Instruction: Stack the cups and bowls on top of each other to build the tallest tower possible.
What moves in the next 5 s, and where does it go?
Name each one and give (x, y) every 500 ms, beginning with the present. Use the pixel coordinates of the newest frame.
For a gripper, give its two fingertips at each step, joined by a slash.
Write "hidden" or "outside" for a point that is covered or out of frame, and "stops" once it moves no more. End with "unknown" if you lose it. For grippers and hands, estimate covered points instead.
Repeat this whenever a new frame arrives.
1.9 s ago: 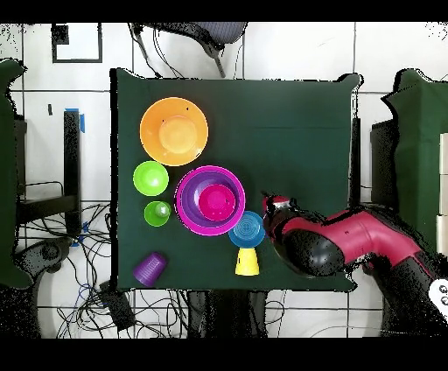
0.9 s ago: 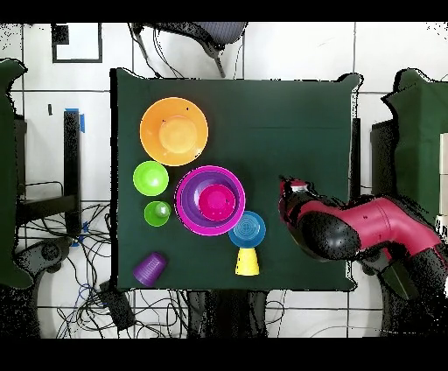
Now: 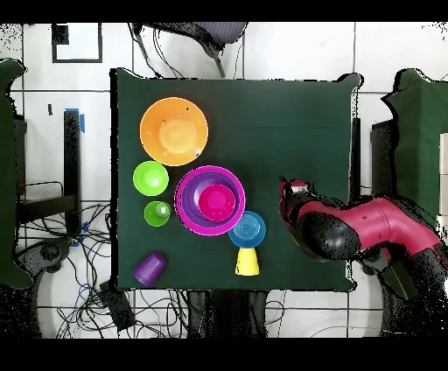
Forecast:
gripper: (283, 197)/(283, 183) (276, 199)/(276, 185) (267, 202)/(267, 188) (278, 206)/(279, 192) (279, 203)/(282, 190) (270, 201)/(277, 189) (266, 206)/(274, 195) (262, 213)/(270, 202) (256, 216)/(264, 205) (254, 220)/(261, 209) (257, 223)/(264, 212)

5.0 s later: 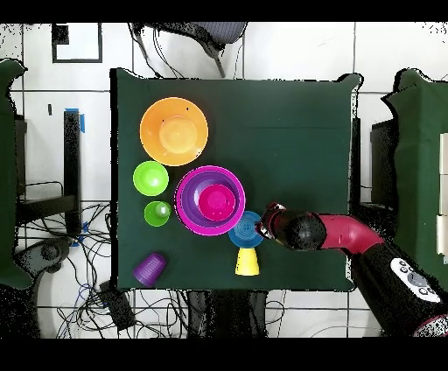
translucent blue bowl: (247, 229) (247, 229) (251, 231) (253, 232) (253, 232) (265, 228) (278, 219) (277, 206) (269, 195) (261, 187) (242, 176)
gripper: (257, 223)/(264, 212) (258, 225)/(265, 214) (262, 226)/(268, 216) (264, 221)/(264, 221) (264, 221)/(264, 221) (271, 216)/(271, 216) (293, 206)/(293, 206) (294, 192)/(294, 192) (287, 180)/(287, 180) (278, 172)/(278, 172) (258, 162)/(258, 162)

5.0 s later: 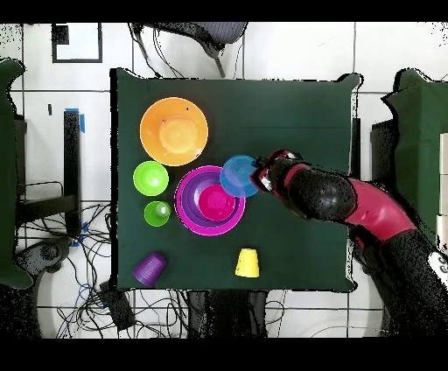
translucent blue bowl: (242, 176) (230, 183) (221, 191) (218, 198) (215, 201) (216, 204) stops
gripper: (258, 162)/(258, 162) (241, 166)/(241, 166) (238, 177)/(238, 177) (231, 186)/(231, 186) (229, 187)/(229, 187) (231, 191)/(231, 191) (230, 194)/(230, 194) (231, 195)/(232, 195) (227, 201)/(236, 191) (228, 200)/(237, 190) (242, 200)/(252, 190)

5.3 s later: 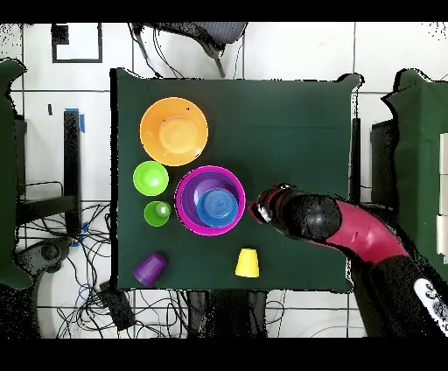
gripper: (254, 204)/(266, 194) (276, 204)/(287, 195) (279, 208)/(290, 199) (275, 210)/(285, 201) (271, 210)/(281, 200) (271, 210)/(281, 200) (271, 210)/(281, 200) (271, 210)/(280, 200) (271, 209)/(281, 200) (271, 215)/(280, 206) (271, 221)/(280, 211)

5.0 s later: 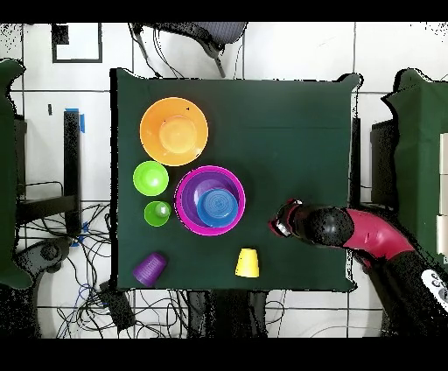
gripper: (271, 221)/(280, 211) (273, 225)/(280, 214) (275, 223)/(283, 212) (277, 210)/(285, 198) (276, 195)/(285, 182) (275, 176)/(285, 163) (264, 157)/(275, 145) (242, 141)/(253, 129) (231, 129)/(242, 117) (233, 129)/(244, 118) (236, 133)/(247, 122)

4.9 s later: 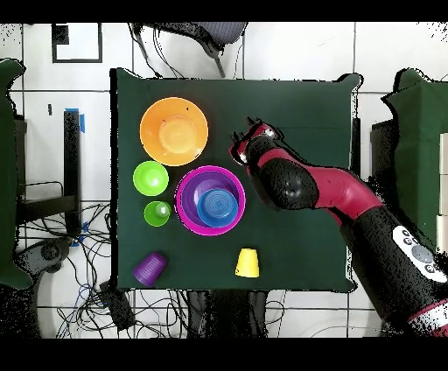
gripper: (236, 133)/(247, 122) (238, 134)/(250, 123) (243, 135)/(255, 124) (250, 130)/(262, 119) (235, 114)/(247, 103) (201, 92)/(213, 80) (181, 83)/(194, 72) (204, 87)/(217, 77) (225, 94)/(238, 85) (226, 98)/(239, 89) (225, 109)/(238, 101)

